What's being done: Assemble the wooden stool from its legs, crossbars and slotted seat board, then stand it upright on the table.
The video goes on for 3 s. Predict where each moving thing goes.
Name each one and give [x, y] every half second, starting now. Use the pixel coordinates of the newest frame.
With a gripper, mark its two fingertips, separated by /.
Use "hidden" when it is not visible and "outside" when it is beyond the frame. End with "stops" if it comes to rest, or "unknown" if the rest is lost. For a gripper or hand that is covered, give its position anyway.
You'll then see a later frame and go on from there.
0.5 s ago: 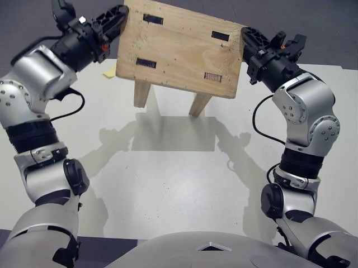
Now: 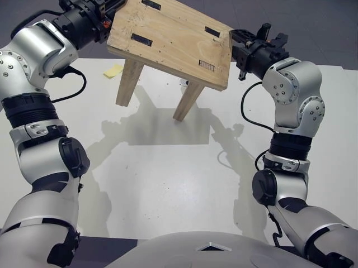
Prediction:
left gripper: [126, 0]/[125, 6] [124, 14]/[123, 22] [123, 25]/[122, 37] [125, 22]/[120, 47] [76, 4]/[28, 10] [62, 31]/[13, 38] [60, 70]/[24, 85]
right gripper: [232, 32]/[229, 45] [222, 25]/[220, 35] [213, 16]/[212, 27] [211, 4]/[211, 26] outside outside [314, 65]/[355, 72]

